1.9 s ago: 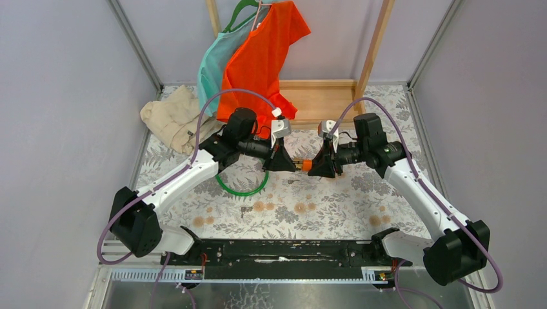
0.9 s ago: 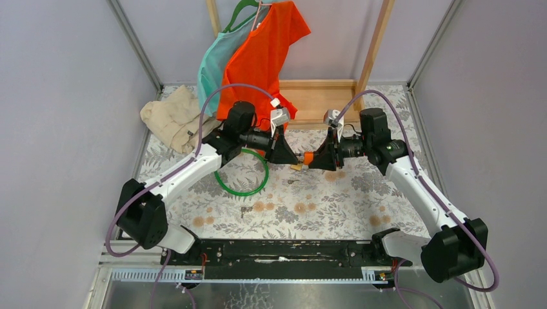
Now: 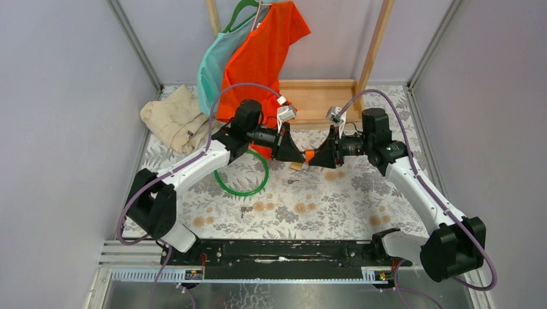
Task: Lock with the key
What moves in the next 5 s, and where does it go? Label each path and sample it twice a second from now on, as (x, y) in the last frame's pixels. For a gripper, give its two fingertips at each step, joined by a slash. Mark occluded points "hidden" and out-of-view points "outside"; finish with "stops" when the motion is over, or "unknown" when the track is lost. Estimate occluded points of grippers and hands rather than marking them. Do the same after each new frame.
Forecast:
orange padlock: (309, 155) (309, 155) (308, 158) (301, 157) (297, 158) (296, 160) (297, 161) (297, 162) (296, 162) (291, 161) (286, 161)
black-headed keys: hidden hidden hidden (312, 158) (311, 160) (310, 162) (312, 166) (312, 167) (313, 167) (319, 166) (325, 165)
robot's left gripper: (306, 158)/(306, 159) (305, 158)/(305, 159) (303, 160)/(303, 160) (293, 155)/(293, 156) (289, 159)/(289, 160) (289, 162)/(289, 162) (290, 163)/(290, 163) (290, 163)/(290, 164) (289, 164)/(289, 165) (284, 166)/(284, 167) (278, 162)/(278, 163)
robot's right gripper: (307, 162)/(308, 158) (307, 162)/(308, 157) (305, 168)/(307, 157) (307, 171)/(310, 152) (311, 167)/(313, 156) (310, 167)/(311, 157) (309, 163)/(310, 159) (309, 164)/(309, 163) (309, 166)/(309, 164) (314, 166)/(314, 165) (322, 161)/(322, 160)

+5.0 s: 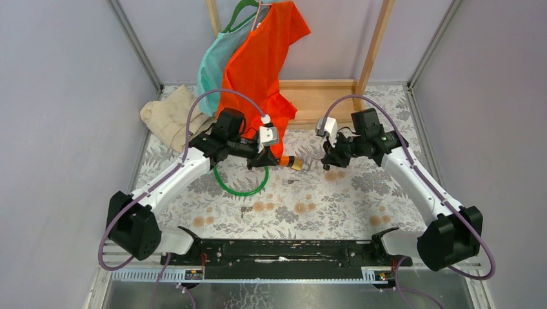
orange padlock: (285, 160) (284, 159) (286, 158) (292, 158) (317, 160) (335, 166) (340, 169) stops
black-headed keys: (326, 165) (342, 186) stops
robot's left gripper: (278, 162)/(278, 163) (276, 161)/(276, 161) (277, 158)/(277, 159) (284, 160)/(284, 161) (310, 163)/(310, 163) (333, 165)/(333, 165) (333, 169)/(335, 170) (326, 171)/(333, 175) (314, 150)/(323, 164) (278, 123)/(292, 145) (217, 108)/(242, 122)
robot's right gripper: (323, 161)/(323, 160) (340, 183)/(341, 182) (343, 194)/(348, 190) (340, 182)/(353, 171) (354, 160)/(374, 153) (363, 159)/(384, 154) (363, 159)/(385, 153) (362, 159)/(384, 153) (361, 160)/(383, 153) (362, 148)/(386, 142) (368, 126)/(394, 120)

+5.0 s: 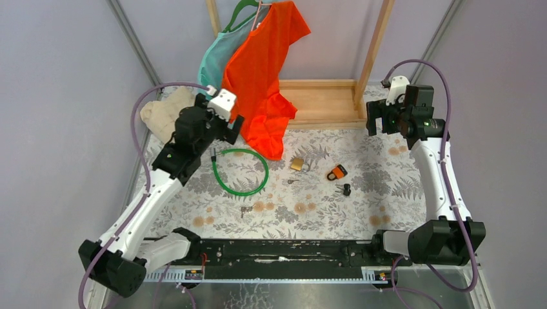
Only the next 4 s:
robot's left gripper: (214, 109)/(239, 122) (177, 117)/(205, 120) (182, 116)/(208, 119) (189, 123)/(214, 127) stops
robot's right gripper: (368, 125)/(394, 120) (365, 121)/(391, 117) (358, 127)/(382, 124) (362, 124)/(387, 120) stops

